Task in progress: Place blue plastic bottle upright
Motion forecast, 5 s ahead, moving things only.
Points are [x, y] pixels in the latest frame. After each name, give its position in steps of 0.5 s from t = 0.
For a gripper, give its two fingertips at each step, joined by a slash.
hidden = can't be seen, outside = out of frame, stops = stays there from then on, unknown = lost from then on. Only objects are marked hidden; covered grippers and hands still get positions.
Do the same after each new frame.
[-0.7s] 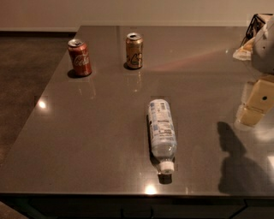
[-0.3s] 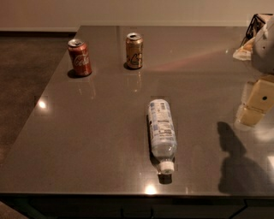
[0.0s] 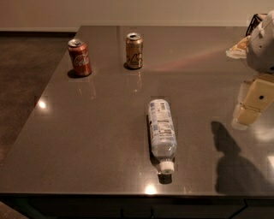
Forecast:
clear plastic bottle with blue label: [162, 133] [162, 133] [162, 133] [162, 133] [162, 133] [162, 133] [162, 133] [162, 133] [162, 133] [161, 132] [160, 126]
robot gripper: [226, 53]/[235, 127] [204, 51]/[229, 126] [181, 60]/[221, 131] [156, 76]/[213, 138] [132, 92]/[205, 145] [123, 108]/[198, 146] [125, 118]/[201, 145] [127, 129]/[205, 147] [137, 138]/[192, 148] [145, 140]/[176, 147] [142, 130]/[170, 143]

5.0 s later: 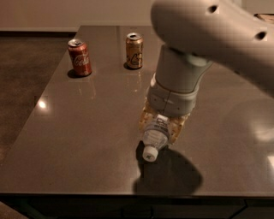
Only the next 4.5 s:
clear plastic bottle with blue label: [160, 126] [168, 114] [175, 103] [180, 94] [179, 92] [178, 90] [177, 92] [177, 95] [176, 98] [176, 99]
robot gripper: [142, 130]/[170, 143] [152, 110]/[171, 128] [163, 91]/[172, 112] [172, 77]/[172, 100] [176, 77]/[173, 96] [181, 76]/[174, 91] [182, 78]/[175, 93] [181, 81]/[175, 98] [180, 82]/[173, 100] [179, 83]/[173, 101]

